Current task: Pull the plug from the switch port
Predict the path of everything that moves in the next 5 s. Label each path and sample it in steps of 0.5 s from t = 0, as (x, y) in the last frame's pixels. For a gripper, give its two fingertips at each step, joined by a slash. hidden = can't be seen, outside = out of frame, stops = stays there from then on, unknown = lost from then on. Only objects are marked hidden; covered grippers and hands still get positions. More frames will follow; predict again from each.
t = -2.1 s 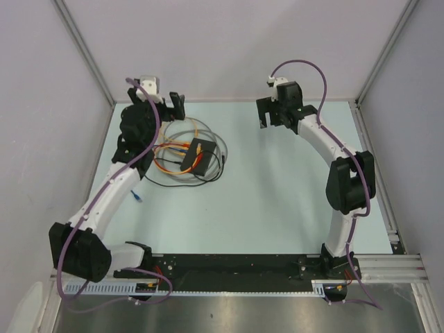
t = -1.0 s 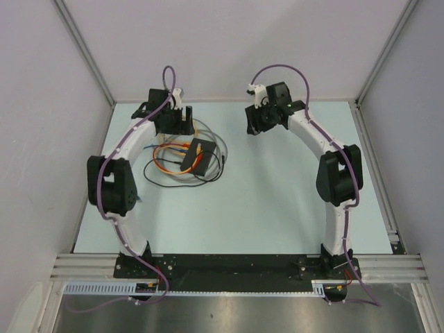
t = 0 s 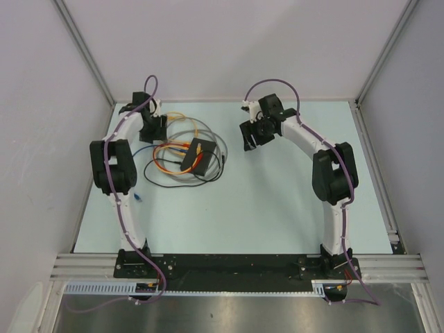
black network switch: (198, 157) (207, 159) (230, 164) (231, 164) (232, 164) (237, 166) stops
yellow ethernet cable: (172, 130) (180, 132) (204, 139) (202, 139) (203, 140) (205, 144) (201, 145) stops
red ethernet cable: (177, 158) (189, 162) (214, 168) (214, 169) (217, 169) (219, 174) stops
blue ethernet cable: (144, 162) (150, 165) (167, 171) (167, 172) (169, 173) (170, 179) stops
yellow ethernet cable: (178, 160) (189, 163) (213, 169) (213, 169) (217, 170) (220, 176) stops
yellow ethernet cable: (178, 133) (185, 135) (205, 141) (205, 141) (206, 142) (206, 147) stops
coiled grey cable: (193, 151) (200, 152) (222, 156) (224, 158) (226, 159) (230, 163) stops
black cable: (186, 171) (194, 173) (219, 179) (220, 180) (222, 181) (229, 185) stops
robot's left gripper: (154, 142)/(167, 142) (173, 155)/(180, 154) (198, 162)/(205, 163) (190, 168)/(201, 168) (198, 171)/(207, 173) (198, 181)/(210, 185) (203, 133)/(215, 139) (213, 140)/(222, 143) (215, 145)/(222, 147) (215, 153)/(222, 153) (218, 156)/(222, 155)
robot's right gripper: (245, 149)/(255, 144) (248, 154)/(259, 148) (252, 154)/(263, 148) (247, 147)/(257, 142) (241, 150)/(247, 148) (236, 146)/(244, 144) (250, 122)/(251, 122) (241, 146)/(241, 146) (241, 150)/(241, 150) (241, 153)/(241, 153) (241, 154)/(241, 154)

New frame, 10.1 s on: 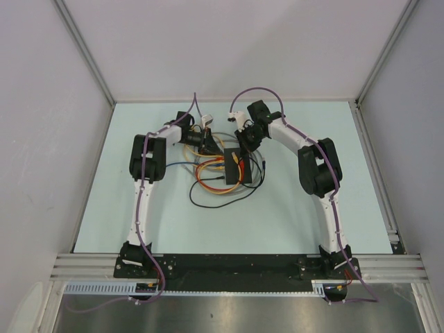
yellow ethernet cable: (201, 144) (201, 144) (201, 144) (200, 146) (198, 149) (196, 152) (191, 145) (175, 138) (144, 138) (137, 143) (144, 146)
blue ethernet cable: (173, 178) (173, 178) (173, 179) (173, 181) (171, 185) (170, 188) stops
yellow ethernet cable: (203, 149) (203, 149) (203, 150) (202, 152) (200, 156) (199, 159) (197, 158) stops
robot's left gripper: (223, 155)/(224, 155) (223, 156)/(223, 156) (222, 156)/(223, 156) (220, 159)/(220, 159) (218, 164)/(219, 163) (216, 166)/(216, 166) (213, 157)/(213, 157) (179, 123)/(180, 123) (153, 126)/(153, 126) (153, 138)/(157, 138) (166, 134)/(178, 135)

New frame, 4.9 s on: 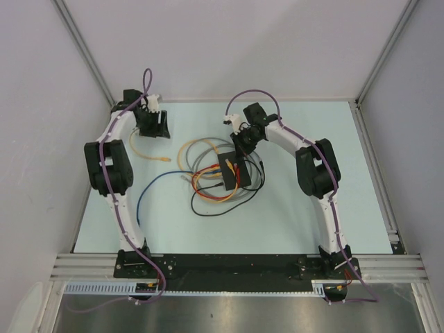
blue ethernet cable: (167, 187) (167, 187) (167, 187) (173, 180) (176, 177) stops
yellow ethernet cable: (196, 157) (196, 157) (196, 157) (203, 154) stops
robot's left gripper: (158, 136)/(170, 137) (209, 149)/(210, 149) (218, 160)/(218, 160) (222, 153)/(227, 153) (221, 148)/(225, 149) (223, 157)/(226, 157) (227, 159)/(229, 159) stops
robot's right gripper: (237, 158)/(237, 158) (240, 157)/(240, 157) (246, 158)/(246, 158) (249, 163)/(249, 163) (243, 158)/(243, 158) (241, 160)/(241, 160) stops

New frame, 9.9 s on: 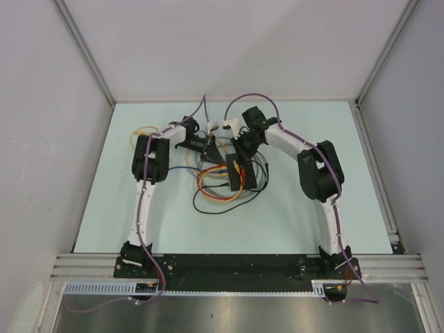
red ethernet cable: (220, 181) (220, 182) (220, 182) (220, 182) (219, 182) (215, 182) (206, 171) (182, 139) (161, 140) (146, 152) (138, 156)
robot's left gripper: (224, 164)/(224, 164) (223, 164)/(224, 164) (224, 165)/(225, 164) (225, 165)/(225, 165) (223, 165)/(223, 165) (217, 162)/(217, 162) (214, 142)/(214, 142) (184, 107)/(184, 107) (154, 116)/(154, 116) (141, 115)/(153, 115) (207, 126)/(207, 126)
robot's right gripper: (239, 162)/(239, 162) (239, 162)/(239, 162) (239, 162)/(239, 162) (239, 162)/(239, 162) (239, 162)/(239, 162) (237, 161)/(237, 161) (237, 160)/(237, 160) (242, 154)/(242, 154) (242, 154)/(242, 154) (242, 153)/(242, 153) (247, 155)/(247, 155)

